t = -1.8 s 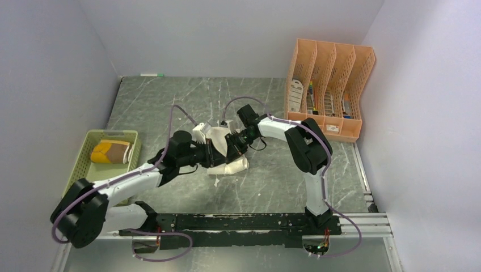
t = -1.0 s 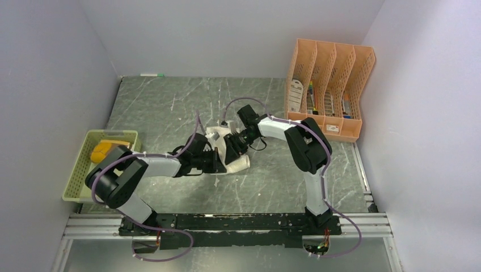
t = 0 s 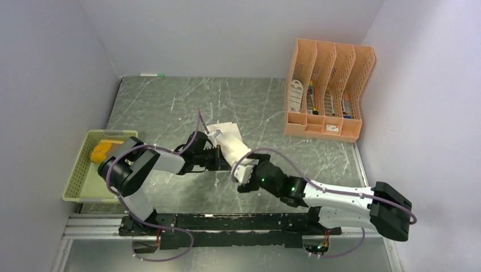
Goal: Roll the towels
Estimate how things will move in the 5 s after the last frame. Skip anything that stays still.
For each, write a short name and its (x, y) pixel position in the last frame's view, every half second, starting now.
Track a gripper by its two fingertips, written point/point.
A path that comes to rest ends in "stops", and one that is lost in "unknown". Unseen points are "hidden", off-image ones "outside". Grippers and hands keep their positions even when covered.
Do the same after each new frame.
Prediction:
white towel: (228, 146) (228, 145) (228, 145) (227, 143) (224, 143) (221, 151) (217, 159) (215, 165) (216, 162) stops
robot's left gripper: (231, 168)/(231, 168) (228, 170)/(228, 170) (228, 171)/(228, 171) (227, 171)/(227, 171) (217, 146)/(217, 146) (197, 135)/(197, 135) (197, 156)/(197, 156) (209, 175)/(209, 175) (210, 172)/(210, 172) stops
robot's right gripper: (246, 174)/(253, 152) (248, 177)/(247, 158) (237, 170)/(236, 156) (231, 160)/(231, 156) (228, 158)/(228, 156) (218, 172)/(218, 171) (214, 182)/(214, 182) (216, 178)/(216, 177) (219, 172)/(220, 172) (228, 143)/(240, 130) (227, 183)/(238, 162)

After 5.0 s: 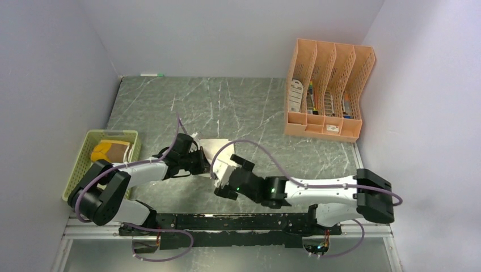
white towel: (216, 159) (216, 157) (215, 155) (212, 156) (210, 160) (210, 160) (211, 161) (211, 160) (209, 159) (208, 159) (206, 156)
robot's left gripper: (213, 170)/(213, 170) (212, 171)/(212, 171) (210, 173)/(210, 173) (207, 166)/(207, 166) (204, 157)/(204, 157) (202, 175)/(202, 175) (206, 173)/(206, 173) (206, 170)/(206, 170) (205, 169)/(205, 169) stops
robot's right gripper: (225, 183)/(236, 161) (230, 180)/(234, 161) (224, 173)/(226, 165) (217, 165)/(218, 161) (215, 178)/(215, 176) (215, 179)/(215, 178) (214, 183)/(218, 174) (242, 142)/(261, 128) (227, 175)/(232, 155) (217, 180)/(219, 161) (210, 174)/(213, 156)

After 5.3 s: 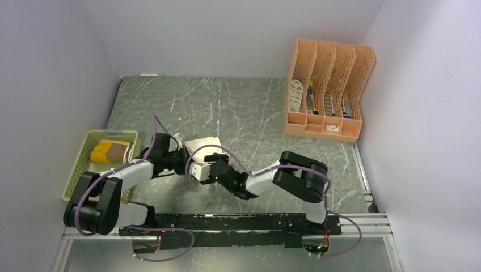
white towel: (204, 153) (203, 153) (204, 158) (204, 162) (204, 165) stops
robot's left gripper: (201, 169)/(201, 169) (199, 164)/(199, 164) (195, 151)/(195, 151) (196, 161)/(196, 161) (197, 168)/(197, 168) (196, 170)/(196, 170) (196, 170)/(196, 170) (196, 170)/(196, 170) (196, 169)/(196, 169) (195, 169)/(195, 169) (190, 160)/(190, 160)
robot's right gripper: (211, 166)/(214, 154) (211, 162)/(212, 158) (208, 168)/(208, 165) (208, 173)/(208, 172) (208, 172)/(209, 171) (224, 148)/(238, 134) (224, 178)/(226, 156) (214, 176)/(212, 160) (202, 176)/(200, 165) stops

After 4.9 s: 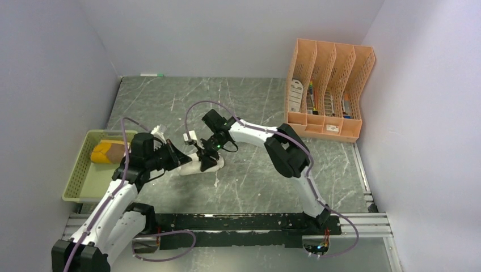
robot's left gripper: (190, 158)/(190, 158) (190, 166)/(190, 166) (192, 171)/(192, 171) (191, 174)/(191, 174) (192, 172)/(192, 172) (191, 171)/(191, 171) (190, 171)/(190, 171) (191, 171)/(191, 171) (188, 167)/(188, 167) (169, 149)/(169, 149) (177, 165)/(177, 165)
robot's right gripper: (201, 171)/(200, 166) (201, 174)/(199, 171) (195, 172)/(196, 170) (195, 166)/(200, 160) (209, 143)/(222, 123) (214, 179)/(215, 160) (200, 178)/(200, 163) (191, 176)/(191, 164) (192, 168)/(191, 163) (194, 163)/(195, 158) (205, 162)/(206, 160)

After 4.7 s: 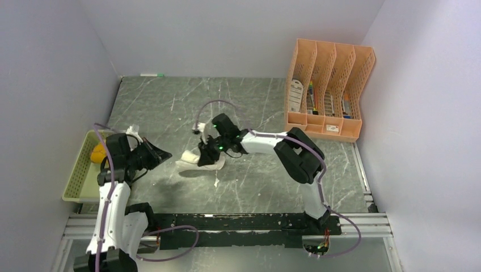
white towel: (201, 161) (207, 160) (208, 159) (209, 159) (209, 160) (209, 164) (207, 168) (204, 167) (190, 162) (147, 156) (120, 164)
robot's left gripper: (170, 154)/(170, 154) (183, 169)/(186, 165) (192, 175)/(200, 160) (193, 167)/(202, 150) (192, 168)/(202, 151) (188, 166)/(197, 148) (193, 167)/(202, 150) (194, 160)/(196, 155) (171, 147)/(173, 142) (118, 151)/(120, 146) (97, 164)/(98, 158)
robot's right gripper: (199, 165)/(200, 162) (204, 161)/(206, 160) (204, 158)/(206, 157) (204, 158)/(206, 156) (204, 159)/(206, 158) (202, 163)/(204, 161) (198, 165)/(199, 164) (195, 168)/(201, 160) (218, 140)/(229, 128) (227, 142)/(239, 130) (230, 148)/(240, 135)

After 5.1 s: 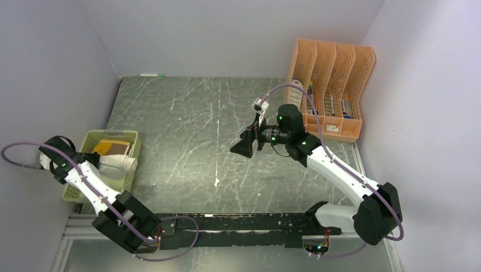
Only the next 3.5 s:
robot's left gripper: (97, 166)/(97, 160) (95, 173)/(95, 167) (101, 178)/(99, 173) (100, 187)/(96, 167) (94, 180)/(90, 159) (100, 169)/(99, 146) (132, 128)/(145, 115) (182, 103)/(200, 103)
robot's right gripper: (230, 149)/(240, 136) (231, 152)/(239, 139) (230, 153)/(238, 140) (230, 154)/(237, 142) (230, 155)/(237, 143) (230, 154)/(237, 142) (237, 138)/(253, 128) (251, 119)/(272, 115)

